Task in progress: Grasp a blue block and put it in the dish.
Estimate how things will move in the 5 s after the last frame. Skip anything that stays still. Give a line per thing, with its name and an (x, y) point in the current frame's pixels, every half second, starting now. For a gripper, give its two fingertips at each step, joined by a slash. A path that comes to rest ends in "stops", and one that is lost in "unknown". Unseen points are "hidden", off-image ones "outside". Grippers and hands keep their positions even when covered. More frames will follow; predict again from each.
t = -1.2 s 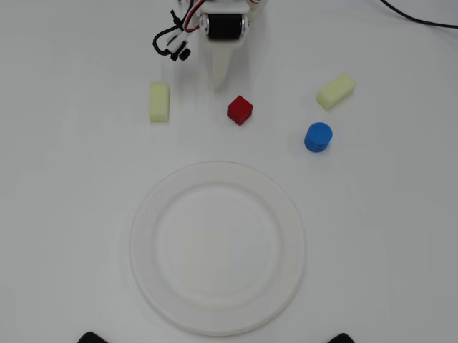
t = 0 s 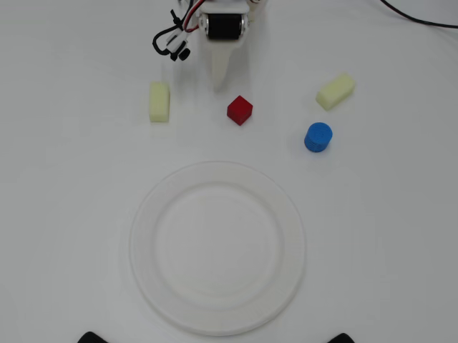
blue cylindrical block: (318, 137) (318, 137) (318, 137) (318, 137) (318, 137) (318, 137) (318, 137) (309, 137) (259, 158) (213, 207) (211, 213)
gripper: (221, 74)/(221, 74) (217, 74)/(217, 74) (219, 63)/(220, 64) (266, 79)/(286, 116) (310, 86)/(340, 123) (315, 113)/(340, 147) (314, 125)/(329, 148) (311, 124)/(316, 132) (255, 159)/(260, 166) (213, 211)/(216, 218) (213, 209)/(215, 217)

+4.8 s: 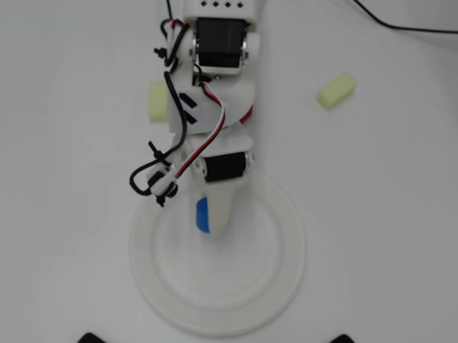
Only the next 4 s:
blue cylindrical block: (210, 215) (212, 209) (212, 216) (213, 224) (213, 230) stops
gripper: (211, 212)/(214, 220) (213, 204)/(216, 211) (214, 202)/(218, 219) (216, 179)/(223, 246) (223, 107)/(240, 180) (223, 51)/(237, 110) (228, 53)/(240, 99) (222, 74)/(226, 104) unknown

